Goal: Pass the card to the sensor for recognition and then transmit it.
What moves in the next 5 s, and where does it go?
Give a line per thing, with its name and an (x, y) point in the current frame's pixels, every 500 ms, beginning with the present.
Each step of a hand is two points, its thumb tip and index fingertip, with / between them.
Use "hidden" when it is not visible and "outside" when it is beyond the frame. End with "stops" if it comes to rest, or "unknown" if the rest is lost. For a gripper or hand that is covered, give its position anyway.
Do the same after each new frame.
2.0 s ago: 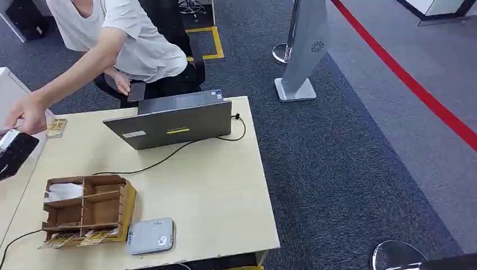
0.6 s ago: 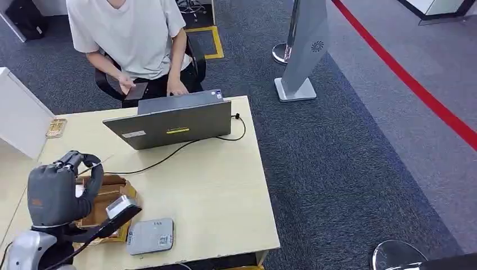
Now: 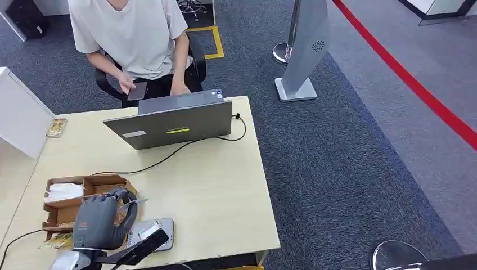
white card: (133, 202) (139, 217) (136, 221) (137, 224) (122, 203) (83, 167) (43, 131) (96, 122) (101, 130) stops
robot hand: (127, 195)/(119, 192) (134, 210)/(127, 207) (134, 215)/(127, 211) (135, 220)/(130, 215) (120, 198)/(111, 195) (74, 163)/(65, 162) (27, 128)/(19, 128) (41, 142)/(9, 117) (100, 224)/(71, 173) (113, 260)/(93, 207) (102, 263)/(78, 214)
human hand on the right: (171, 95)/(180, 98) (174, 95)/(182, 98) (174, 95)/(182, 98) (174, 95)/(182, 98) (163, 97)/(171, 99) (111, 103)/(115, 107) (60, 110)/(59, 115) (90, 114)/(90, 124) (89, 46)/(86, 50) outside outside

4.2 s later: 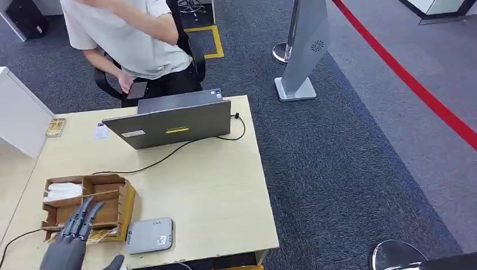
yellow printed card: (98, 236) (98, 236) (98, 236) (98, 236) (98, 236) (97, 237) (95, 237) (91, 225) (84, 211) hidden hidden
robot hand: (120, 258)/(101, 204) (109, 261)/(87, 210) (98, 264)/(72, 216) (86, 267)/(57, 222) (97, 259)/(68, 215) (96, 250)/(77, 221) (88, 242)/(86, 234) (82, 232)/(80, 224) (72, 221)/(72, 213) outside outside
human hand on the right: (81, 0)/(74, 1) outside outside outside outside outside outside outside outside outside (12, 74)/(13, 99)

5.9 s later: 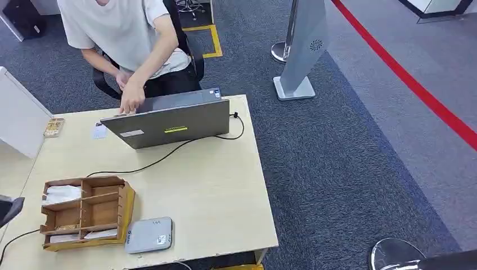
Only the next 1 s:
human hand on the right: (121, 111)/(127, 114) (114, 65)/(116, 63) (107, 19)/(104, 11)

